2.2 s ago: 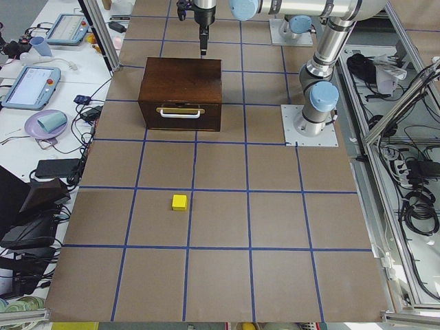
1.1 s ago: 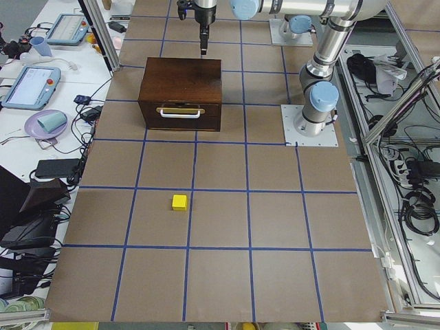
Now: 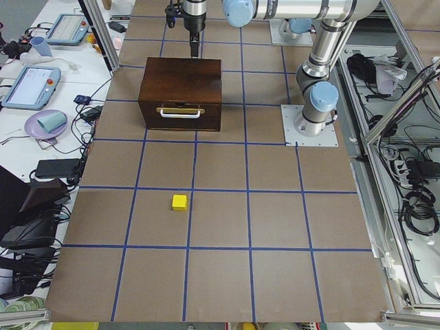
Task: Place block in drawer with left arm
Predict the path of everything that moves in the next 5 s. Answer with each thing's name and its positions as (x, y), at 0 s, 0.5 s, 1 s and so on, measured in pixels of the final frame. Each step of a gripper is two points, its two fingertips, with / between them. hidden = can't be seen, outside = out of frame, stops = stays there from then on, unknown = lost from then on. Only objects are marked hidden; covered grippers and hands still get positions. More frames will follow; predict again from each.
robot's left gripper: (194, 62)/(194, 46) (186, 92)/(188, 75) (186, 123)/(187, 104) (184, 132)/(184, 112) (181, 133)/(181, 112) (180, 132)/(179, 112) (179, 133)/(177, 113) (179, 133)/(177, 114) (180, 133)/(178, 114) stops

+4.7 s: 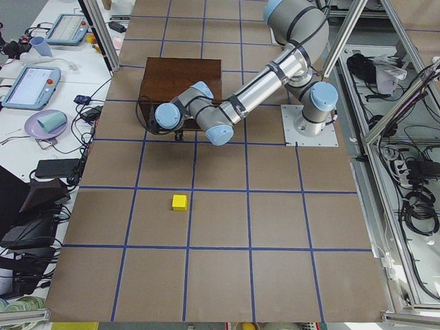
robot's left gripper: (181, 134)/(179, 115) (181, 136)/(180, 118) (182, 139)/(180, 121) (182, 141)/(181, 123) (182, 143)/(181, 125) (183, 145)/(182, 127) (182, 147)/(182, 129) (182, 148)/(182, 130) stops

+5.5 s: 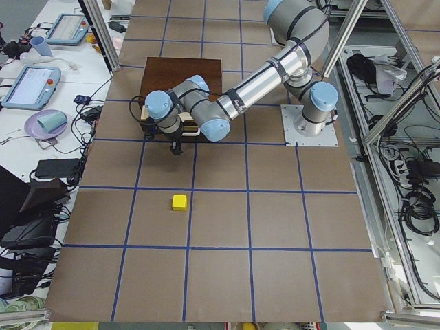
robot's left gripper: (181, 152)/(182, 134) (180, 153)/(181, 135) (180, 154)/(181, 136) (178, 155)/(180, 137) (179, 157)/(180, 139) (179, 157)/(181, 140) (179, 158)/(181, 140) (179, 158)/(181, 141) (178, 159)/(180, 141) (178, 159)/(179, 140) (172, 164)/(174, 144)

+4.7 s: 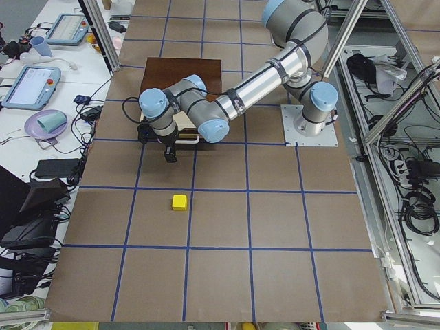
yellow block: (179, 202) (179, 202) (179, 202) (179, 202) (180, 202) (180, 203) (180, 197) (180, 191) (179, 174) (179, 147) (180, 126)
robot's left gripper: (176, 160)/(178, 140) (170, 171)/(172, 151) (167, 192)/(171, 172) (172, 205)/(175, 185) (176, 211)/(179, 191) (177, 211)/(181, 191) (177, 208)/(180, 197) (176, 203)/(179, 191) (177, 178)/(180, 166) (178, 148)/(180, 136) (178, 125)/(179, 114)

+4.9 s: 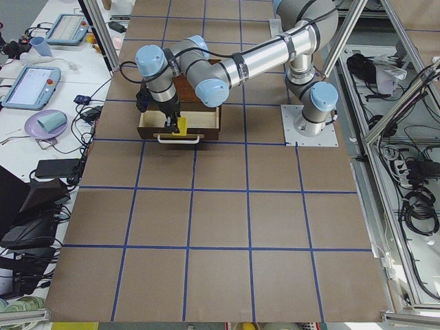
robot's left gripper: (178, 129)/(179, 118) (179, 119)/(179, 108) (181, 123)/(180, 112) (181, 124)/(180, 113) (180, 123)/(179, 106) (185, 107)/(184, 90) (194, 90)/(193, 73) (200, 78)/(200, 62) (200, 64)/(201, 49) (200, 59)/(201, 44) (198, 58)/(199, 43)

